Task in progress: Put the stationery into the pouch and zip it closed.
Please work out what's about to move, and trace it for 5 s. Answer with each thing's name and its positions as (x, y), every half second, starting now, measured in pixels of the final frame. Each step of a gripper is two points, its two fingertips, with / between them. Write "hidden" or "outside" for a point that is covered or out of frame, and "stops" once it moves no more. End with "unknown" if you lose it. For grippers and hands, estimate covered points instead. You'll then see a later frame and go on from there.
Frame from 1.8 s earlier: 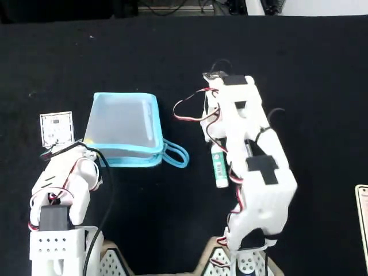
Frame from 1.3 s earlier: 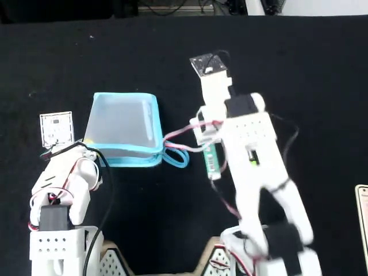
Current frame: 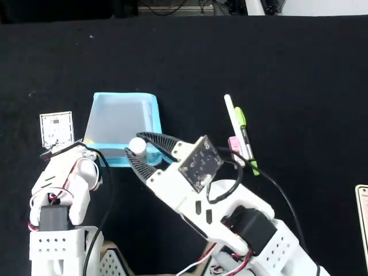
blue mesh zipper pouch: (124, 130) (124, 130) (122, 129) (121, 129) (119, 129) (121, 130) (128, 131) (132, 130) (132, 128) stops
green and white glue stick: (139, 151) (127, 150) (129, 147) (131, 147) (131, 144) (131, 141) (133, 140) (137, 132) (143, 119) (143, 117) (143, 116)
left gripper: (84, 147)/(88, 145) (84, 147)/(88, 145) (84, 147)/(88, 145) (84, 147)/(88, 145) (81, 146)/(85, 145) (83, 143)/(87, 142) (89, 139)/(93, 138) (94, 135)/(98, 135) stops
right gripper: (125, 148)/(137, 134) (113, 148)/(124, 133) (117, 145)/(128, 132) (118, 147)/(129, 133) (117, 143)/(127, 129) (117, 142)/(128, 127) (119, 143)/(130, 127) (127, 144)/(140, 126) (156, 140)/(173, 123) (203, 127)/(222, 118) (223, 128)/(243, 124)

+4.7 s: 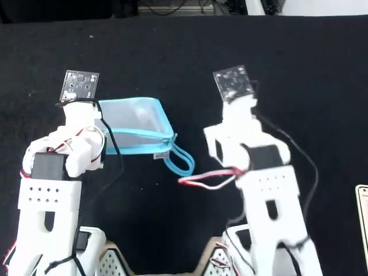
pink eraser: hidden hidden (236, 152) (236, 152) (236, 152) (236, 152) (237, 153) (237, 153) (232, 152) (230, 152) (224, 154)
right gripper: (221, 122)/(242, 117) (225, 132)/(244, 128) (234, 137)/(252, 135) (233, 139)/(251, 137) (232, 143)/(250, 140) (232, 146)/(250, 143) (237, 147)/(255, 145) (235, 147)/(253, 144) (226, 149)/(243, 143) (223, 150)/(239, 143) (219, 149)/(235, 146)

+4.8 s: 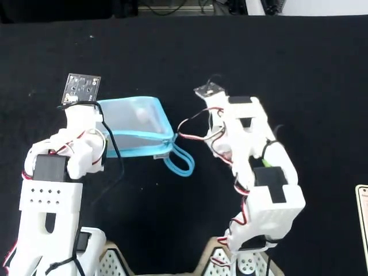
pink eraser: (228, 152) (219, 157) (220, 160) (221, 163) (221, 164) (220, 164) (221, 166) stops
right gripper: (220, 150)/(236, 144) (217, 148)/(235, 149) (218, 150)/(234, 149) (218, 151)/(234, 150) (218, 151)/(233, 150) (216, 151)/(231, 150) (214, 154)/(230, 153) (214, 157)/(229, 156) (215, 158)/(228, 157) (214, 160)/(226, 157) (212, 161)/(224, 156)

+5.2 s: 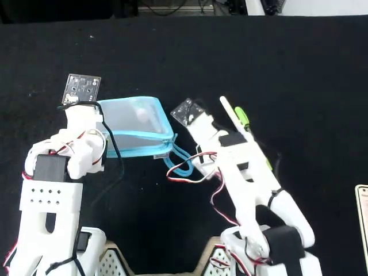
pink eraser: (220, 169) (220, 166) (220, 162) (220, 159) hidden (201, 140) (170, 144) (145, 140) (150, 141) (176, 138) (201, 135)
right gripper: (212, 162)/(223, 156) (212, 158)/(223, 153) (212, 154)/(223, 150) (213, 150)/(223, 147) (213, 136)/(223, 133) (187, 131)/(201, 125) (155, 135)/(166, 125) (131, 133)/(141, 122) (136, 136)/(147, 126) (165, 133)/(176, 126) (193, 131)/(205, 125)

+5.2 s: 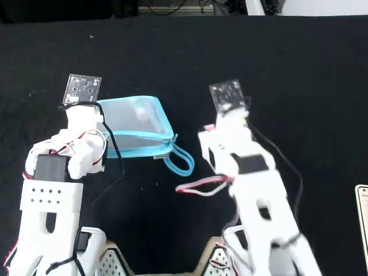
pink eraser: (212, 133) hidden (220, 152) (220, 156) (220, 159) (220, 159) (219, 158) (221, 153) (222, 153) (221, 152) (218, 149)
right gripper: (205, 130)/(216, 125) (211, 139)/(222, 137) (214, 144)/(225, 143) (214, 145)/(226, 143) (213, 145)/(228, 144) (212, 147)/(228, 145) (214, 148)/(227, 147) (215, 145)/(227, 143) (216, 144)/(228, 144) (216, 145)/(228, 144) (213, 140)/(224, 139)

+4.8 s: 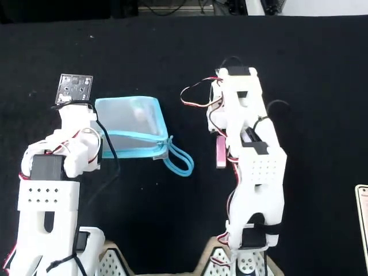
blue mesh zipper pouch: (129, 128) (129, 128) (129, 128) (129, 128) (129, 128) (129, 128) (129, 128) (129, 128) (129, 128) (129, 128) (122, 127)
pink eraser: (221, 152) (214, 144) (196, 135) (189, 133) (185, 133) (182, 132) hidden (195, 209) stops
left gripper: (92, 137)/(96, 137) (92, 137)/(96, 137) (92, 137)/(96, 137) (92, 137)/(96, 137) (92, 137)/(96, 137) (92, 137)/(96, 137) (92, 137)/(96, 137) (92, 137)/(96, 137) (92, 137)/(96, 137) (92, 137)/(96, 137) (82, 135)/(86, 135)
right gripper: (216, 144)/(227, 143) (208, 135)/(220, 133) (189, 125)/(202, 123) (181, 124)/(194, 121) (176, 125)/(189, 120) (173, 125)/(186, 119) (178, 122)/(191, 115) (203, 122)/(219, 117) (197, 157)/(213, 150) (189, 185)/(203, 178) (187, 197)/(201, 190)

